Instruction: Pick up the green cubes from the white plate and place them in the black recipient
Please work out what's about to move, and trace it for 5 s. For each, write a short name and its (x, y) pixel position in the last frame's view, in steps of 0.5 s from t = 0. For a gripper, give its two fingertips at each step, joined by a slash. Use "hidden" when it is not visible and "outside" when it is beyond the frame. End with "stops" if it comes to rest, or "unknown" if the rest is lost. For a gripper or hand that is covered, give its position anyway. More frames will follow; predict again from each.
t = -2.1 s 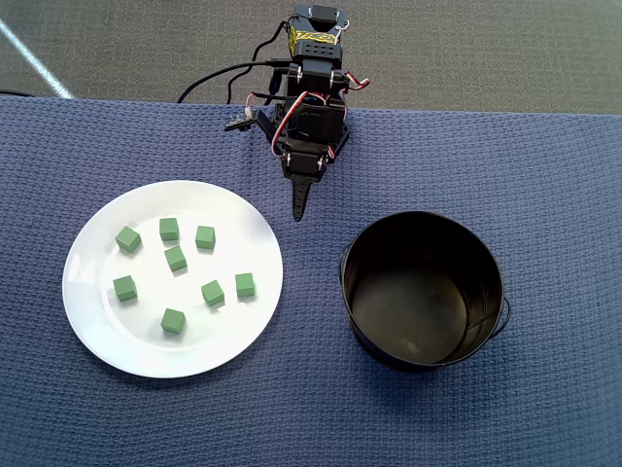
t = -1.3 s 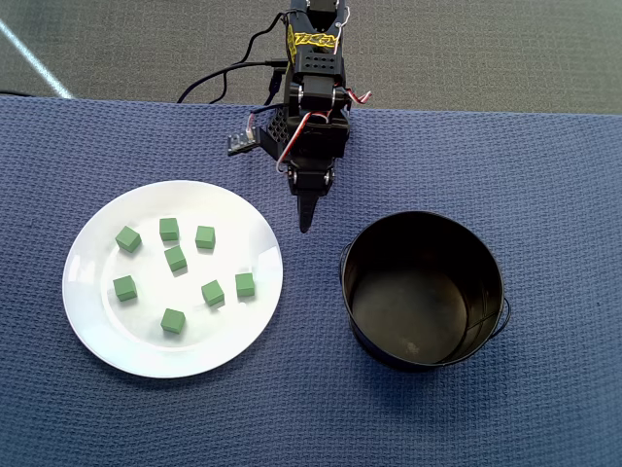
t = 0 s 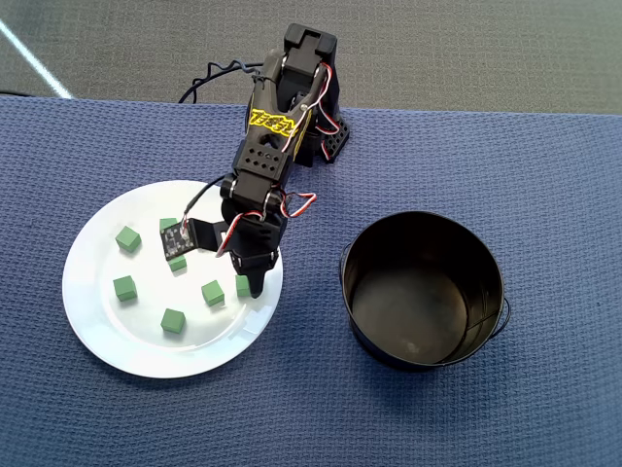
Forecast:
green cube: (245, 285) (245, 285) (248, 281) (283, 252) (346, 217) (359, 264) (371, 310) (379, 338) stops
gripper: (247, 269)/(252, 286) (239, 273)/(246, 290) (236, 279)/(237, 282) (268, 243)/(269, 245) (349, 215)/(351, 217) (415, 268)/(417, 271) (369, 248)/(384, 268) (233, 259)/(235, 275) (207, 272)/(218, 285) (203, 280)/(217, 292) (201, 288)/(213, 302)

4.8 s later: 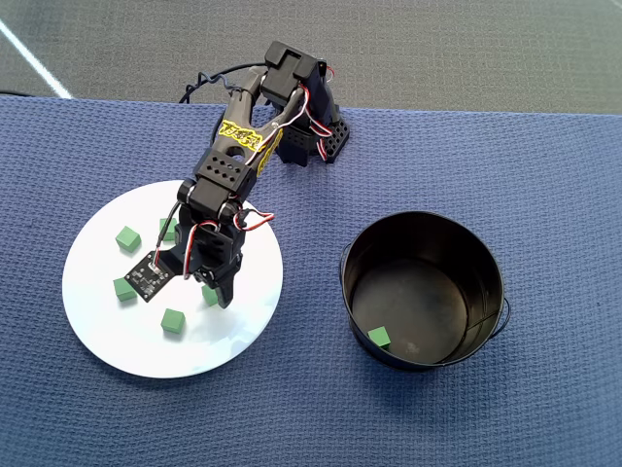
green cube: (213, 293) hidden hidden (234, 283) (349, 246) (384, 285) (384, 279) stops
gripper: (200, 287)/(213, 300) (202, 290)/(215, 303) (198, 292)/(201, 295) (214, 284)/(216, 287) (347, 238)/(349, 240) (387, 272)/(395, 279) (341, 239)/(346, 244) (229, 238)/(229, 238) (172, 247)/(183, 267) (172, 253)/(188, 275) (168, 257)/(170, 259)

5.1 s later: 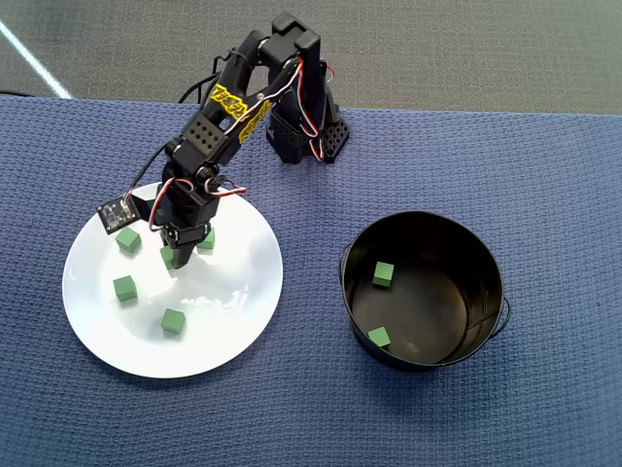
green cube: (171, 257) (249, 233) (367, 259) (384, 288) (391, 300) stops
green cube: (205, 237) (205, 237) (205, 237) (205, 237) (205, 237) (205, 237) (205, 237) (205, 237) (205, 237) (205, 233) (235, 230)
gripper: (167, 256)/(168, 259) (244, 237)/(245, 240) (368, 259)/(370, 262) (389, 269)/(406, 289) (286, 242)/(288, 252) (216, 233)/(209, 242) (238, 227)/(239, 248) (215, 221)/(217, 242) (200, 230)/(200, 243) (201, 230)/(201, 233) (236, 229)/(235, 231)

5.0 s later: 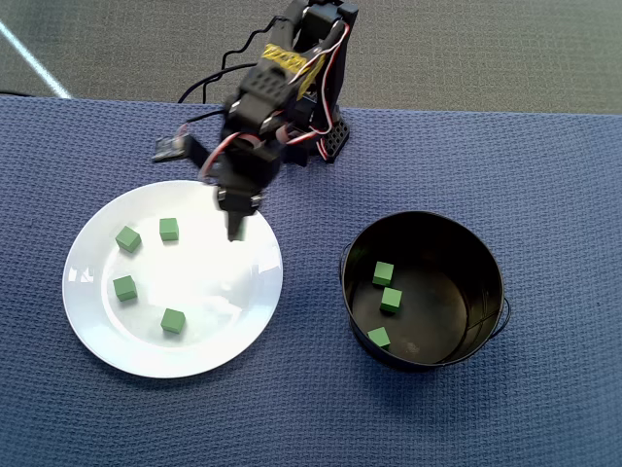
green cube: (235, 230) (352, 252) (408, 283) (417, 307) stops
green cube: (169, 230) (169, 230) (169, 230) (169, 230) (169, 230) (169, 230) (169, 230) (171, 229) (174, 228) (191, 217) (288, 204)
gripper: (236, 229)/(235, 231) (348, 259)/(348, 262) (406, 276)/(408, 279) (364, 253)/(379, 273) (207, 231)/(205, 249) (158, 220)/(167, 240) (156, 215)/(171, 240) (166, 225)/(174, 242) (162, 228)/(163, 235) (182, 224)/(182, 227) (283, 211)/(284, 213)

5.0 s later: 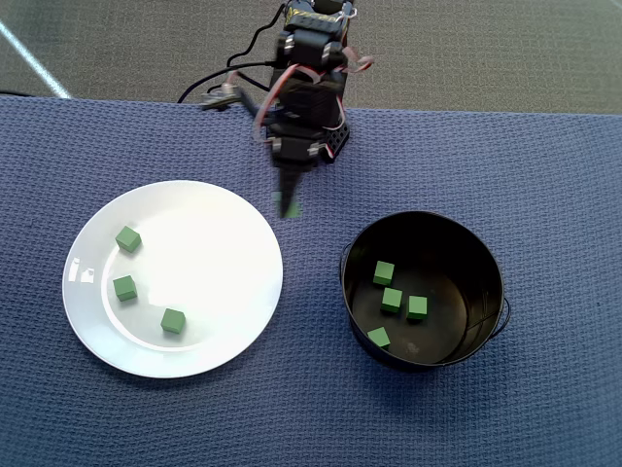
green cube: (288, 204) (389, 251) (443, 313) (456, 316) stops
gripper: (283, 211)/(284, 213) (394, 257)/(395, 259) (418, 263)/(443, 294) (283, 264)/(304, 310) (187, 241)/(179, 282) (163, 223)/(133, 248) (148, 232)/(118, 255) (153, 242)/(134, 269) (144, 236)/(128, 260) (134, 233)/(125, 246) (132, 234)/(130, 236)

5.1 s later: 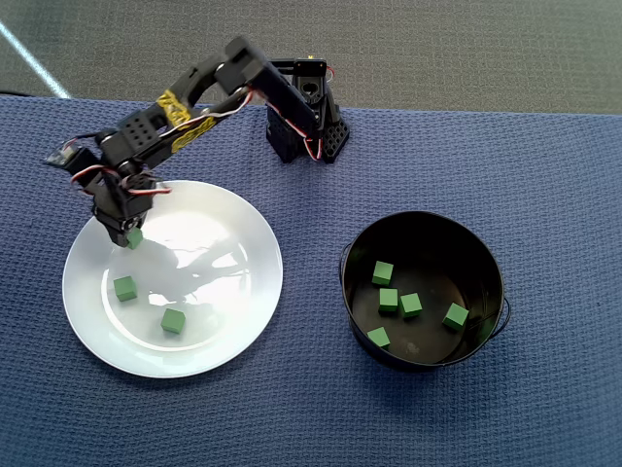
green cube: (131, 236) (213, 228) (382, 243) (405, 305) (390, 325) stops
gripper: (133, 234)/(131, 237) (216, 227)/(215, 229) (381, 241)/(382, 243) (405, 257)/(425, 283) (257, 243)/(250, 271) (184, 269)/(164, 296) (182, 286)/(163, 310) (176, 306)/(161, 328) (174, 310)/(163, 327) (170, 308)/(163, 320) (183, 313)/(175, 332)

